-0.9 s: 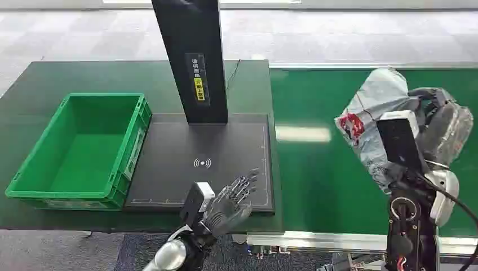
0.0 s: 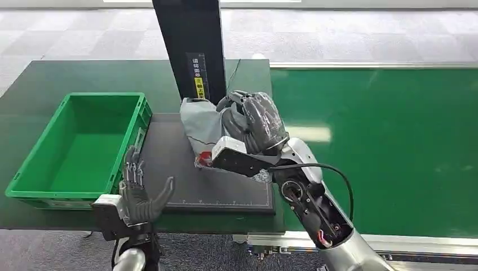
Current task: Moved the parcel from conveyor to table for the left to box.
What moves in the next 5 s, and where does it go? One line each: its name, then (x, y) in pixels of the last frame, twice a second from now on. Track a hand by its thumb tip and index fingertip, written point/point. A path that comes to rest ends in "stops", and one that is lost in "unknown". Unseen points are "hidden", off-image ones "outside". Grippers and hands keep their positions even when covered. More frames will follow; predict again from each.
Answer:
white parcel with red print: (223, 138) (228, 175) (235, 180) (235, 181) (234, 180) (232, 181) (226, 180) (215, 168) (179, 136) (129, 116) (123, 117)
white plastic mailer bag: hidden hidden hidden hidden hidden (476, 137) (475, 139) (473, 142) (472, 145) (470, 150) (469, 152)
left robot hand: (172, 178)/(136, 147) (160, 180)/(122, 151) (163, 184)/(125, 156) (196, 196)/(194, 170) (209, 194)/(218, 173) (198, 187)/(206, 176) (186, 178)/(191, 166) (168, 167)/(172, 153) (133, 138)/(133, 125) (85, 131)/(83, 118) (82, 133)/(84, 119)
right robot hand: (223, 120)/(218, 106) (249, 153)/(243, 135) (261, 163)/(264, 147) (266, 178)/(277, 141) (267, 188)/(286, 147) (268, 192)/(289, 149) (272, 188)/(297, 147) (274, 189)/(301, 147) (269, 197)/(297, 153) (263, 203)/(288, 156) (262, 203)/(287, 156)

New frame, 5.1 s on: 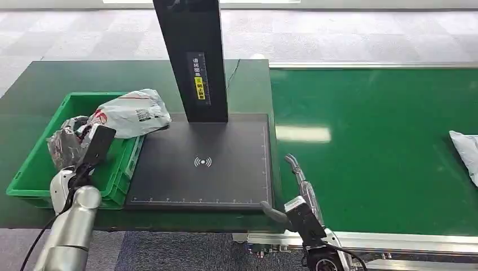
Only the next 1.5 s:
white parcel with red print: (124, 118) (123, 127) stops
left robot hand: (84, 133)/(87, 120) (105, 140)/(47, 115) (173, 186)/(146, 141) (201, 204)/(185, 155)
right robot hand: (262, 203)/(288, 156) (270, 198)/(300, 153) (285, 193)/(315, 153) (291, 191)/(324, 151)

